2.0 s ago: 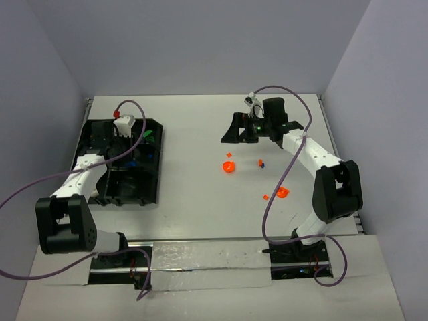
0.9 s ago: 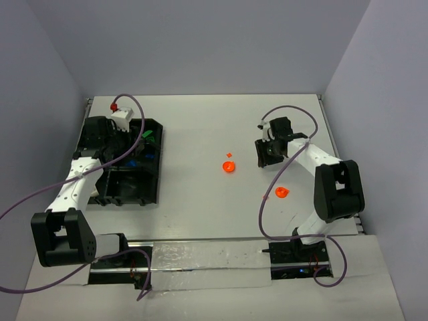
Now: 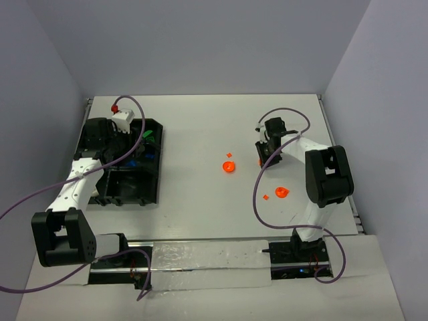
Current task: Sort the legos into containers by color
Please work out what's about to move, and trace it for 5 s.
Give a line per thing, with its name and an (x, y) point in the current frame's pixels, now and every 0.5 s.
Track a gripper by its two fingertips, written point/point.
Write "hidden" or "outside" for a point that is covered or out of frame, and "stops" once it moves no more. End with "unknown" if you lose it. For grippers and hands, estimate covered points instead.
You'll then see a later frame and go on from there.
orange rectangular lego: (260, 162) (259, 161) (253, 158) (223, 162) (211, 164) (200, 167) (197, 167) (197, 167) (167, 165) (147, 170) (138, 183)
robot's left gripper: (134, 145)/(144, 147) (134, 145)/(145, 147) (148, 145)/(158, 147) (174, 154)/(181, 152) (187, 162)/(192, 158) (194, 166)/(198, 162) (195, 166)/(198, 164) (196, 165)/(196, 164) (178, 167)/(179, 167) (135, 164)/(137, 164) (123, 177)/(135, 181)
robot's right gripper: (262, 167)/(266, 166) (263, 166)/(264, 166) (255, 162)/(256, 162) (225, 167)/(226, 166) (205, 169)/(206, 168) (204, 169)/(205, 167) (201, 169)/(202, 168) (201, 169)/(202, 167) (206, 162)/(207, 161) (199, 167)/(200, 166) (191, 175)/(191, 174)

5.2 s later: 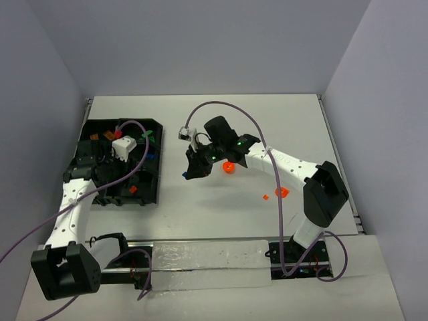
small blue lego: (185, 175) (181, 181) (179, 188) (179, 188) (179, 189) (179, 189) hidden hidden hidden (139, 161) (140, 160)
robot's left gripper: (129, 174)/(139, 179) (153, 163)/(157, 177) (169, 171)/(168, 187) (177, 179)/(174, 192) (179, 185)/(177, 193) (180, 187)/(179, 191) (175, 185)/(175, 188) (143, 153)/(144, 154) (129, 149)/(137, 151) (132, 144)/(138, 146) (137, 137)/(143, 140)
robot's right gripper: (186, 177)/(187, 176) (183, 186)/(183, 185) (180, 190)/(180, 190) (180, 191)/(180, 190) (180, 191)/(180, 191) (180, 191)/(180, 191) (186, 181)/(185, 176) (209, 151)/(218, 145) (211, 152)/(222, 145) (218, 151)/(231, 144) (234, 168)/(240, 167)

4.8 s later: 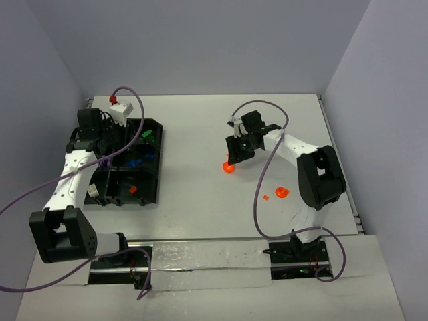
round orange lego: (229, 167) (225, 166) (224, 166) (224, 164) (213, 163) (191, 165) (188, 162) (165, 171) (128, 185) (119, 188) (120, 188)
robot's left gripper: (134, 137)/(140, 140) (141, 137)/(147, 140) (140, 137)/(147, 140) (141, 138)/(149, 141) (175, 155)/(182, 163) (182, 158)/(188, 162) (185, 160)/(185, 160) (154, 158)/(154, 158) (124, 182)/(124, 182) (119, 177)/(128, 182) (122, 169)/(132, 175)
robot's right gripper: (229, 164)/(237, 161) (230, 168)/(236, 169) (226, 168)/(231, 169) (227, 169)/(227, 169) (213, 158)/(213, 158) (193, 164)/(193, 164) (191, 163)/(193, 161) (198, 158)/(211, 151) (213, 157)/(226, 152) (220, 155)/(231, 150) (223, 154)/(231, 151)

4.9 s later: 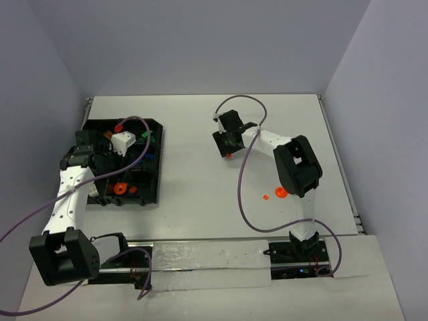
tiny orange square lego: (229, 155) (229, 155) (228, 155) (214, 146) (203, 142) (194, 147) hidden hidden hidden hidden (146, 187)
robot's left gripper: (121, 170)/(131, 175) (123, 169)/(134, 174) (124, 167)/(135, 173) (134, 157)/(145, 163) (162, 142)/(173, 147) (177, 142)/(188, 144) (183, 143)/(192, 144) (189, 144)/(190, 144) (174, 142)/(176, 143) (135, 170)/(136, 170) (126, 178)/(132, 181)
robot's right gripper: (222, 155)/(231, 151) (226, 157)/(232, 154) (227, 155)/(230, 153) (216, 157)/(218, 157) (202, 140)/(204, 142) (192, 145)/(193, 148) (188, 144)/(189, 147) (186, 143)/(187, 146) (183, 136)/(188, 157) (202, 129)/(213, 141) (213, 136)/(229, 138)

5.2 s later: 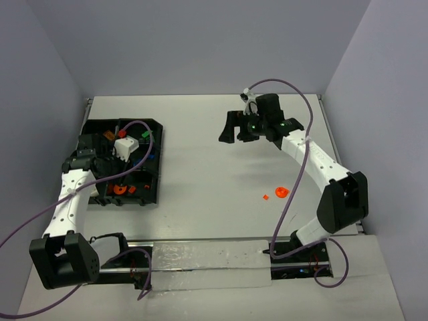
round orange lego: (282, 193) (282, 193) (282, 193) (280, 190) (279, 188) (275, 185) (241, 173) (207, 162) (191, 158) (187, 159) (184, 159)
robot's left gripper: (126, 176)/(133, 180) (144, 164)/(151, 170) (150, 161)/(157, 167) (150, 161)/(157, 168) (150, 161)/(157, 168) (151, 160)/(158, 166) (165, 153)/(172, 157) (180, 148)/(184, 147) (185, 154)/(187, 151) (190, 158)/(191, 156) (188, 158)/(188, 157)
robot's right gripper: (220, 139)/(237, 137) (276, 181)/(285, 177) (284, 193)/(290, 189) (282, 196)/(288, 191) (283, 194)/(286, 191) (280, 187)/(283, 185) (256, 169)/(258, 167) (206, 161)/(208, 159) (194, 162)/(196, 160) (190, 161)/(192, 159) (188, 167)/(195, 156)

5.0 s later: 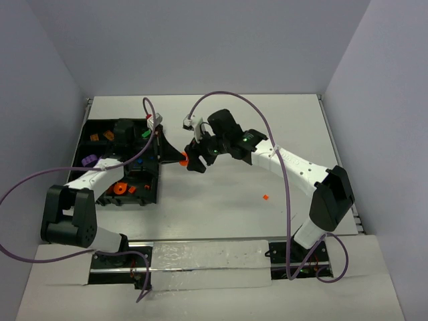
round orange lego: (184, 159) hidden hidden (140, 189) stops
tiny orange square lego: (265, 197) (265, 197) (265, 197) (265, 197) (265, 197) hidden hidden hidden hidden hidden (199, 165)
robot's left gripper: (185, 158)/(186, 157) (149, 167)/(150, 168) (131, 181)/(132, 182) (125, 179)/(133, 184) (125, 170)/(134, 176) (126, 170)/(136, 176) (126, 170)/(136, 176) (126, 167)/(136, 174) (138, 147)/(151, 156) (182, 156)/(189, 174) (192, 156)/(197, 173)
robot's right gripper: (187, 168)/(196, 155) (208, 160)/(221, 146) (237, 181)/(251, 170) (257, 190)/(268, 182) (264, 193)/(271, 186) (263, 197)/(269, 191) (264, 199)/(269, 195) (264, 198)/(266, 197) (229, 167)/(230, 166) (202, 163)/(202, 164) (197, 163)/(197, 164)

